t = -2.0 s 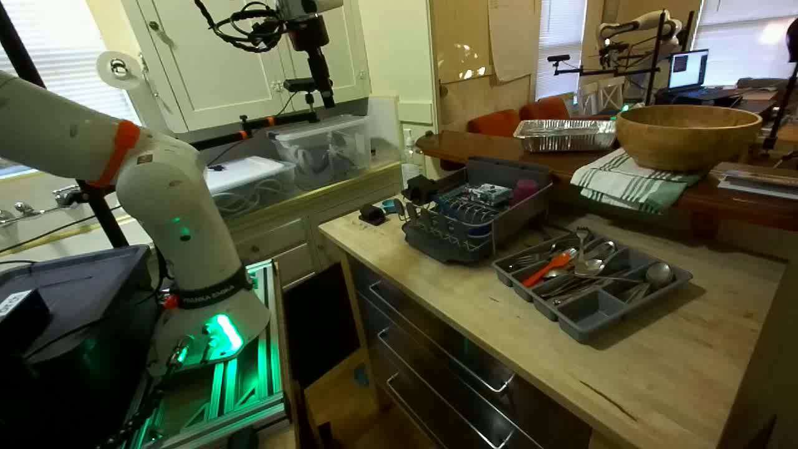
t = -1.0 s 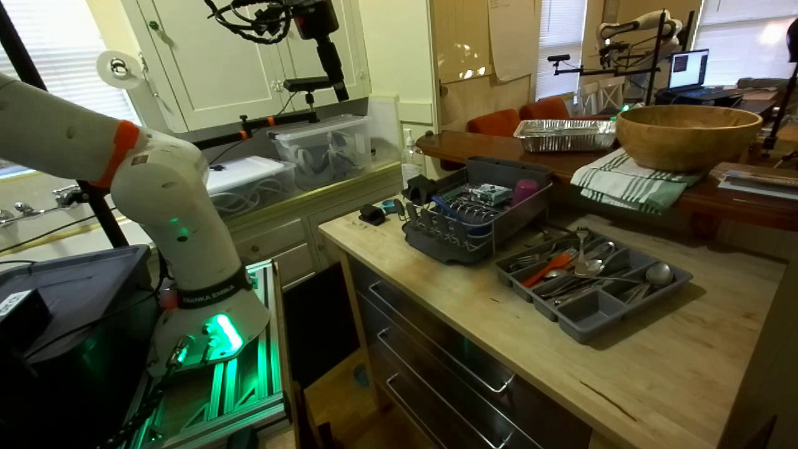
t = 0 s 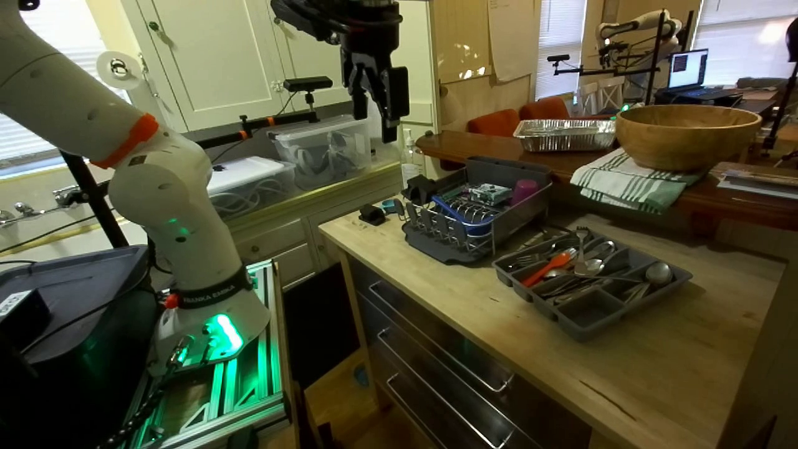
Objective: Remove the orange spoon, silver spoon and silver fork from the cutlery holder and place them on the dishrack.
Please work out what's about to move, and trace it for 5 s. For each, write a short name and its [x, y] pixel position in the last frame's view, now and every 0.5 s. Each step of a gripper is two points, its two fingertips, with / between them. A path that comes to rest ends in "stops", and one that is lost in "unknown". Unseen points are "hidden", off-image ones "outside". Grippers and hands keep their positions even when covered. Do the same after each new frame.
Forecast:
gripper: [388, 143]/[361, 122] [402, 145]/[373, 125] [487, 175]/[446, 153] [536, 222]/[499, 198] [541, 263]/[509, 236] [550, 261]/[516, 234] [591, 273]/[549, 248] [578, 268]/[539, 247] [573, 279]/[534, 258] [580, 274]/[540, 254] [577, 266]/[542, 243]

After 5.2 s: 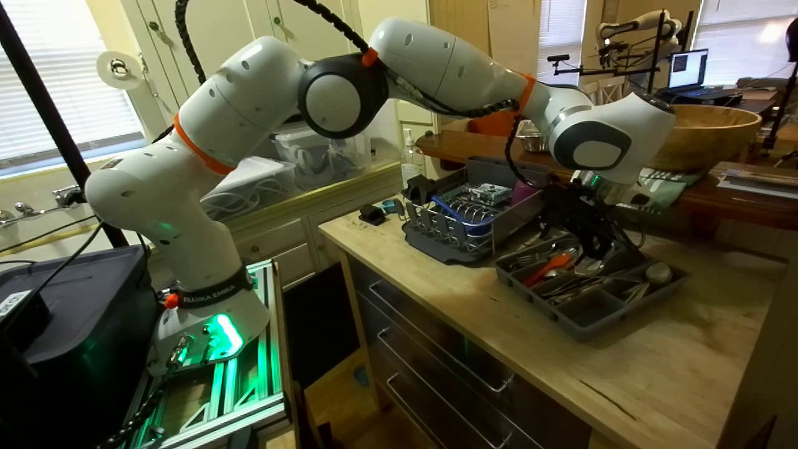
orange spoon: [550, 268] [549, 268] [549, 267] [552, 260] [563, 241] [567, 220] [560, 197] [553, 173] [552, 150] [544, 132] [538, 128]
gripper: [576, 265]/[543, 241] [574, 272]/[544, 247] [567, 268]/[549, 252] [565, 264]/[555, 255] [579, 250]/[569, 240] [589, 200]/[577, 193] [564, 153]/[551, 151] [562, 147]/[549, 145] [562, 136]/[549, 136] [548, 114]/[536, 116] [534, 109]/[524, 113]

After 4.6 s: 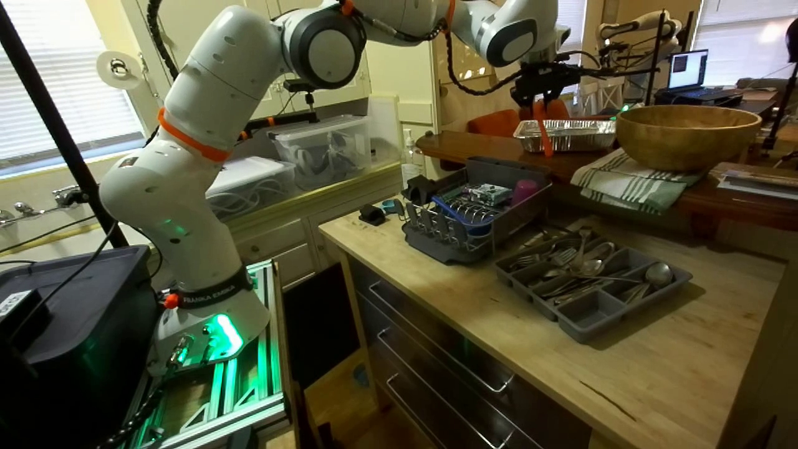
orange spoon: [542, 128] [537, 129] [532, 135] [532, 150] [521, 168] [519, 172] stops
gripper: [544, 112]/[533, 114] [533, 110]/[523, 113] [531, 116]/[520, 118] [533, 131]/[523, 133] [536, 133]/[517, 136] [569, 110]/[535, 118] [594, 107]/[555, 114] [602, 126]/[561, 130] [618, 149]/[578, 146] [636, 229]/[597, 215] [641, 228]/[604, 213]

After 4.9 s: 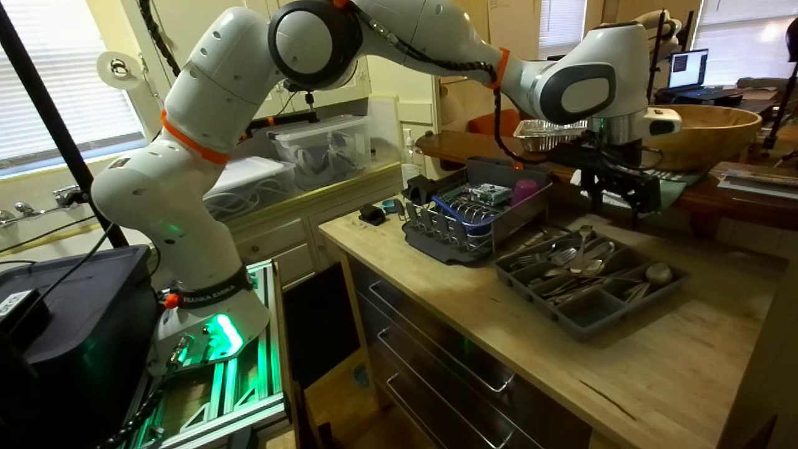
silver spoon: [592, 277] [592, 277] [592, 277] [592, 277] [592, 277] [592, 277] [595, 275] [605, 237] [577, 190] [553, 162] [544, 157]
gripper: [638, 227]/[599, 213] [631, 246]/[607, 227] [606, 271]/[598, 253] [602, 272]/[602, 254] [590, 285]/[599, 267] [586, 289]/[594, 279] [593, 284]/[595, 282] [610, 240]/[610, 237] [588, 189]/[585, 186] [555, 158]/[551, 157] [549, 158]/[545, 157]

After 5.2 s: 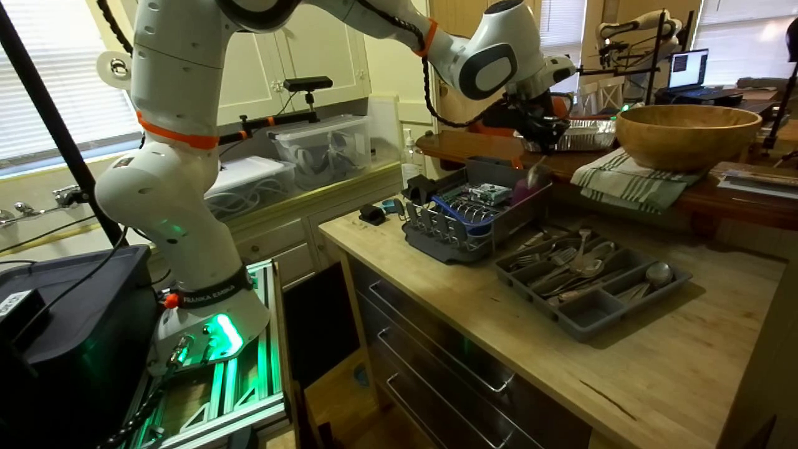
silver spoon: [545, 156] [533, 136] [537, 129] [535, 137] [532, 150] [535, 165] [532, 176] [531, 178] [531, 178] hidden hidden
gripper: [550, 154]/[547, 154] [537, 127]/[533, 128] [536, 117]/[532, 118] [533, 126]/[530, 127] [532, 136]/[529, 137] [539, 152]/[535, 152] [554, 143]/[533, 145] [577, 114]/[542, 123] [605, 175]/[565, 181] [604, 203]/[564, 205] [610, 217]/[569, 217]

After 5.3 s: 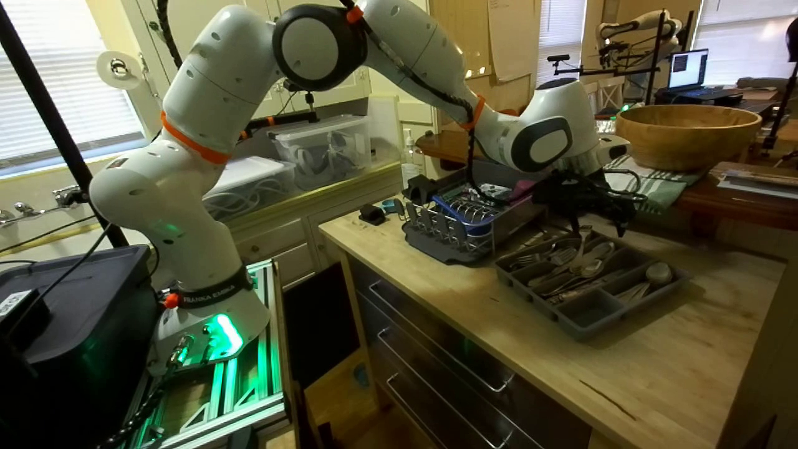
silver fork: [582, 248] [582, 248] [583, 249] [585, 249] [591, 238] [609, 193] [583, 167] [558, 145] [540, 129] [551, 151] [549, 176]
gripper: [620, 235]/[578, 232] [613, 232]/[573, 231] [608, 243]/[570, 240] [595, 251]/[576, 249] [592, 247]/[588, 247] [614, 194]/[609, 194] [589, 172]/[585, 173] [553, 142]/[550, 143] [539, 113]/[536, 115] [555, 137]/[551, 138] [530, 133]/[526, 134]

